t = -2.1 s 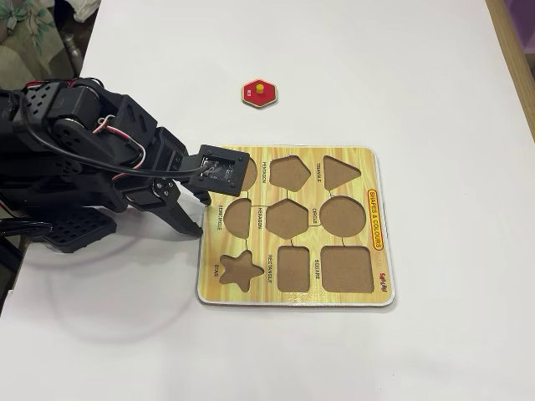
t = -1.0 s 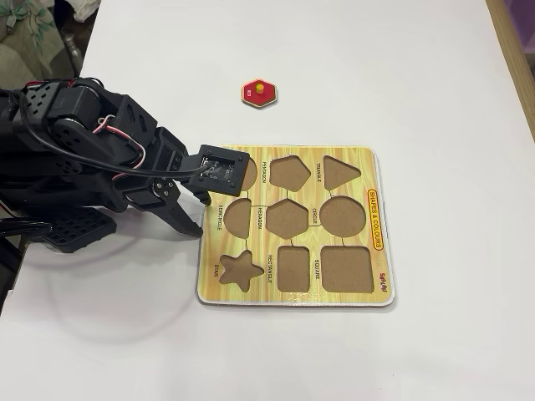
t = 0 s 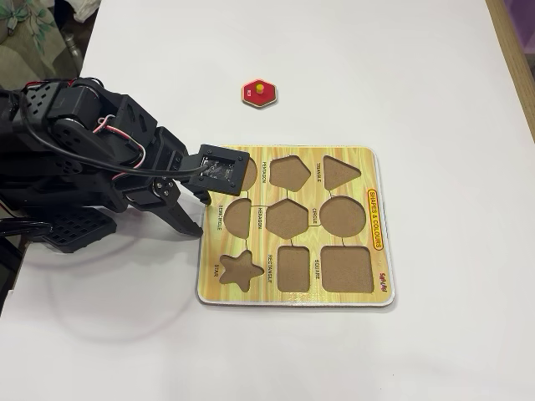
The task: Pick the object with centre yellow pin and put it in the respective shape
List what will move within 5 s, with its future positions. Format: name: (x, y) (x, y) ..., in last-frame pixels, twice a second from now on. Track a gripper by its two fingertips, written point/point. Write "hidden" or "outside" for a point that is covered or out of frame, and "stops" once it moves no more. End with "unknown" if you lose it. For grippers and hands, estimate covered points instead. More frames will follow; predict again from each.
gripper: (207, 207)/(200, 233) (200, 197)/(192, 224) (212, 155)/(207, 183) (217, 101)/(225, 124) (226, 81)/(238, 101) (227, 98)/(239, 117) (242, 69)/(257, 85) (253, 70)/(268, 85) (250, 88)/(265, 103) stops

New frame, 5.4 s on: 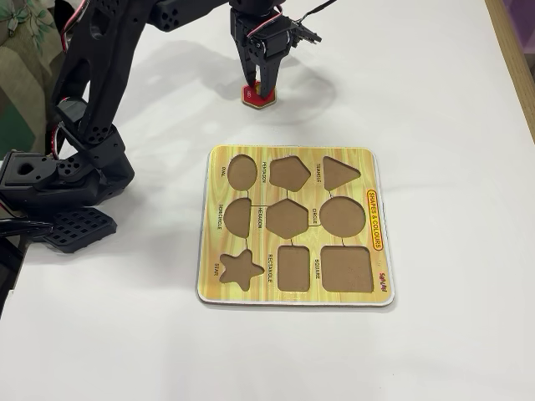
red hexagon with yellow pin: (259, 94) (257, 93) (257, 93) (274, 118) (283, 156) (283, 187) (276, 209) (288, 216) (297, 215) (300, 207) (298, 212)
gripper: (251, 91)/(261, 101) (253, 92)/(256, 95) (254, 92)/(257, 95) (276, 120)/(279, 123) (276, 155)/(280, 159) (281, 185)/(284, 190) (274, 204)/(277, 208) (288, 213)/(291, 218) (295, 203)/(298, 207) (295, 199)/(299, 204) (294, 207)/(297, 211)

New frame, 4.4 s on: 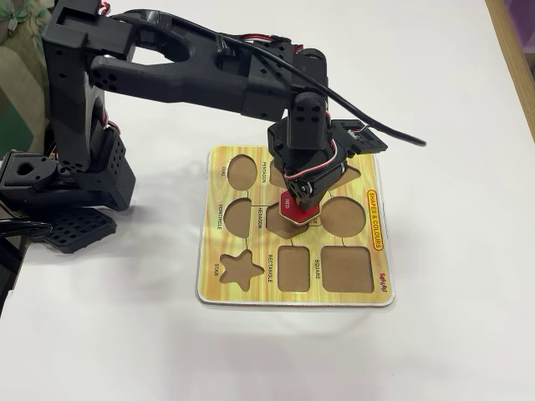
red hexagon with yellow pin: (300, 206) (298, 211) (298, 212) (298, 214) (286, 216) stops
gripper: (295, 199)/(299, 203) (295, 206)/(298, 210) (294, 208)/(297, 212) (294, 208)/(297, 212) (282, 210)/(285, 215) (281, 210)/(284, 214) (281, 210)/(287, 219) (295, 195)/(302, 205) (256, 186)/(259, 197) (235, 185)/(234, 196) (256, 191)/(255, 202)

